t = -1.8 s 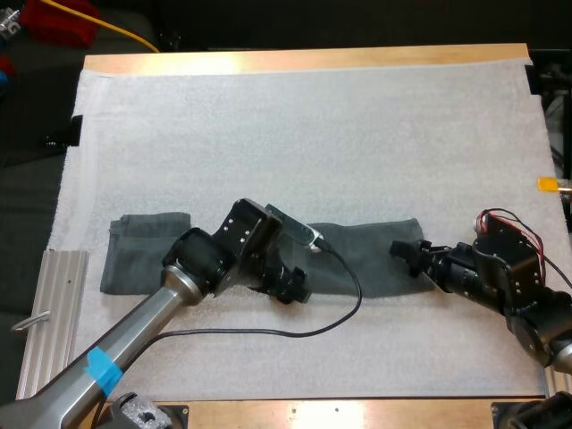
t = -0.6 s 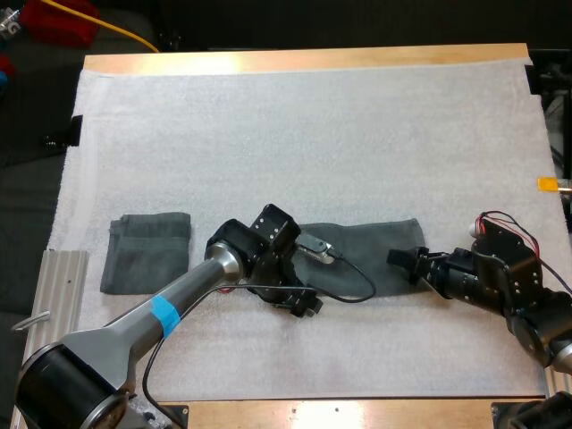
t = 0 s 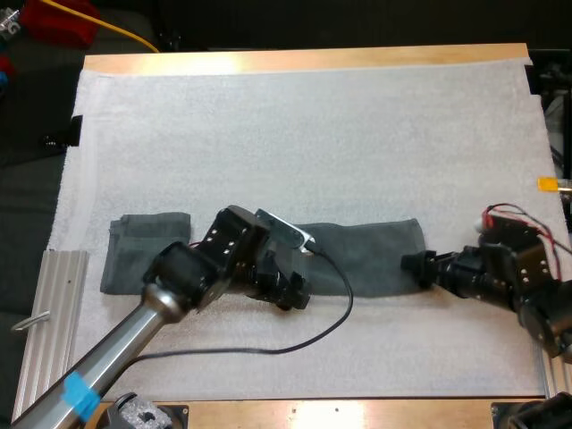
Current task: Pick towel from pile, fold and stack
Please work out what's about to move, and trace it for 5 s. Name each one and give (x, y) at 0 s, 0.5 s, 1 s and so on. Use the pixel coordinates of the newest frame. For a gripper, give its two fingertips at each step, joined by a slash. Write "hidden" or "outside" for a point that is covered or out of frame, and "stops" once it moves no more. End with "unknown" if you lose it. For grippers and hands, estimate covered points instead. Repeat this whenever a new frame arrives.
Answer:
dark gray towel: (349, 259) (349, 259) (349, 259) (349, 259) (350, 259) (353, 259) (392, 256) (392, 259) (371, 260) (366, 262) (365, 262)
robot's left gripper: (278, 269)/(316, 282) (257, 261)/(297, 268) (241, 266)/(282, 269) stops
robot's right gripper: (409, 264)/(450, 254) (430, 254)/(470, 245) (414, 260)/(448, 251) (407, 254)/(439, 249) (397, 256)/(423, 255) (416, 260)/(417, 260) (469, 250)/(469, 250) (450, 251)/(451, 251) (376, 255)/(377, 255) (354, 264)/(357, 264) (321, 263)/(346, 258)

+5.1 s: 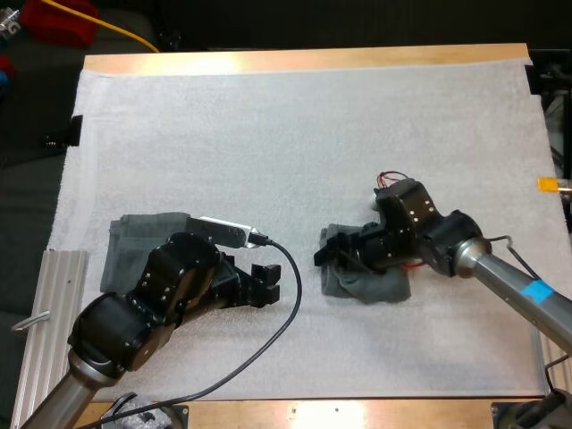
robot's left gripper: (240, 265)/(281, 265) (240, 265)/(281, 265) (240, 265)/(281, 265) (242, 266)/(282, 266) (242, 266)/(283, 267) (246, 269)/(286, 270) (247, 268)/(287, 269) (280, 261)/(318, 261) (297, 261)/(335, 259) (309, 257)/(339, 246) (311, 267)/(340, 255)
robot's right gripper: (322, 258)/(348, 253) (343, 263)/(373, 257) (335, 270)/(364, 267) (311, 296)/(339, 292) (312, 275)/(341, 266) (350, 276)/(382, 260) (389, 283)/(423, 262) (408, 287)/(442, 264) (410, 293)/(445, 271) stops

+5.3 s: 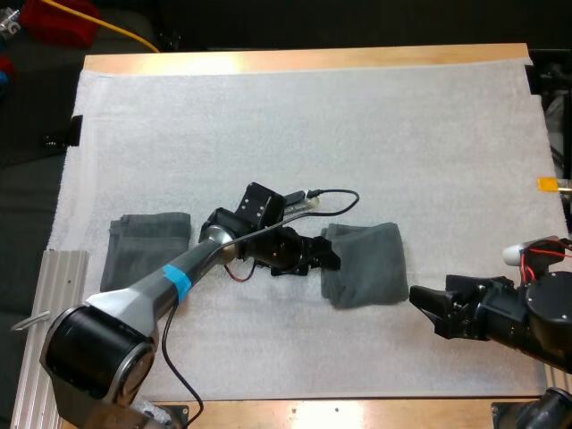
dark gray towel: (362, 265) (365, 265) (368, 265) (341, 257) (305, 250) (232, 247) (158, 244) (152, 248) (146, 253) stops
robot's left gripper: (316, 269)/(345, 256) (337, 278)/(367, 266) (345, 280)/(374, 267) (358, 275)/(360, 275) (291, 247)/(294, 247) (208, 240)/(211, 241) (150, 243)/(154, 242) (95, 244)/(133, 245) (106, 241)/(150, 237) (137, 268)/(177, 260) (136, 253)/(175, 245)

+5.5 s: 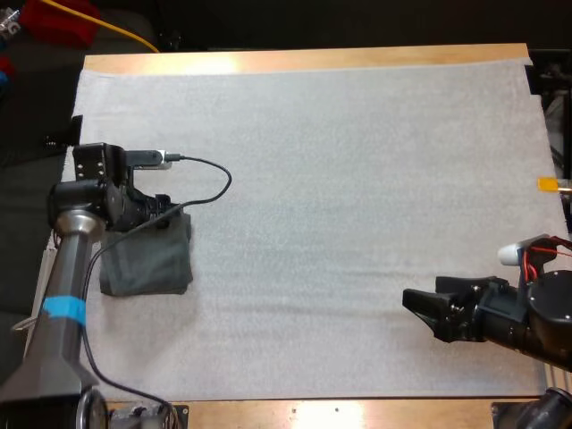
robot's left gripper: (127, 211)/(167, 202) (141, 228)/(178, 219) (125, 204)/(165, 196) (107, 213)/(152, 202) (104, 234)/(151, 225) (121, 250)/(169, 248) (103, 283)/(156, 287) (104, 361)/(156, 369) (112, 348)/(163, 356) (130, 314)/(178, 322) (130, 314)/(178, 322)
robot's right gripper: (403, 296)/(434, 272) (398, 289)/(428, 264) (398, 289)/(428, 264) (412, 272)/(447, 246) (458, 262)/(500, 243) (520, 269)/(570, 260) (544, 301)/outside (555, 345)/outside (554, 338)/outside (527, 319)/outside (527, 310)/outside

